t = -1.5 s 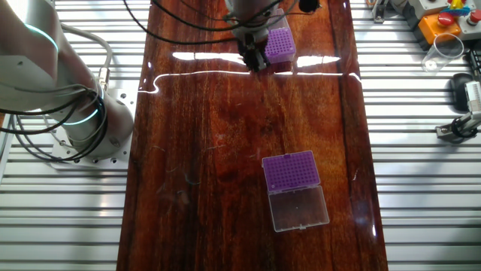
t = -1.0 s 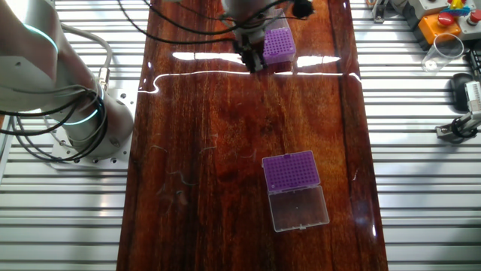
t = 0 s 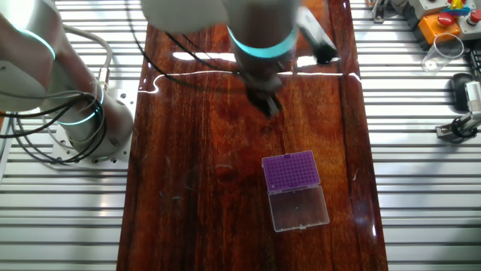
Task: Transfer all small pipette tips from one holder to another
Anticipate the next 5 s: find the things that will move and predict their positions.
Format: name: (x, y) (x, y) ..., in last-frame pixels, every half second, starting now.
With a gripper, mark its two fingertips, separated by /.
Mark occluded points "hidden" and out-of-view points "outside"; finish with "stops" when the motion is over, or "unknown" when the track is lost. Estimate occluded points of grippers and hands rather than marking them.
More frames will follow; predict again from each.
gripper: (260, 108)/(260, 108) (267, 125)/(267, 125) (269, 132)/(269, 132) (277, 174)/(277, 174) (274, 184)/(279, 191) (270, 184)/(274, 191) (269, 184)/(273, 191) (268, 184)/(273, 191) (269, 184)/(273, 191) (269, 184)/(274, 191) (273, 184)/(278, 191)

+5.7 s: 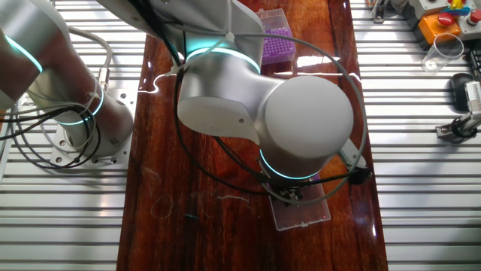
small clear pipette tip: hidden hidden hidden hidden (288, 143) (291, 129) (290, 85) (288, 72) (286, 52) (279, 48) (276, 45)
gripper: (275, 186)/(275, 187) (273, 181)/(274, 182) (275, 159)/(275, 160) (278, 130)/(279, 131) (278, 129)/(279, 130) (279, 112)/(280, 113) (282, 79)/(282, 80) (282, 69)/(282, 70) (280, 48)/(281, 49) (273, 45)/(274, 46) (274, 41)/(275, 42)

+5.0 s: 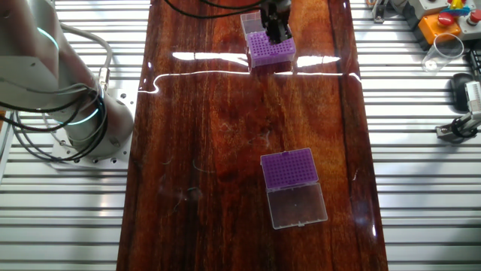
small clear pipette tip: (276, 45) (283, 37) (285, 36) (286, 36) (286, 35) (286, 35) hidden hidden hidden hidden hidden
gripper: (274, 41)/(275, 42) (281, 34)/(281, 35) (283, 34)/(283, 34) (283, 34)/(284, 35) (283, 34)/(284, 35) (283, 34)/(284, 37) (283, 37)/(285, 42) (281, 57)/(281, 59) stops

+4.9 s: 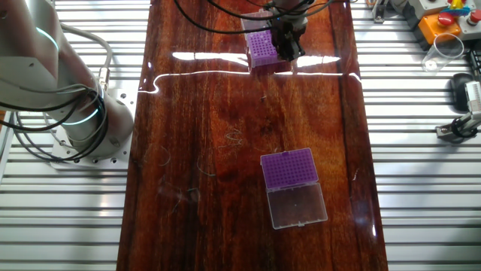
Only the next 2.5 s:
gripper: (281, 58)/(282, 60) (281, 59)/(281, 59) (281, 59)/(281, 59) (281, 59)/(281, 59) (282, 72)/(282, 72) (282, 96)/(282, 96)

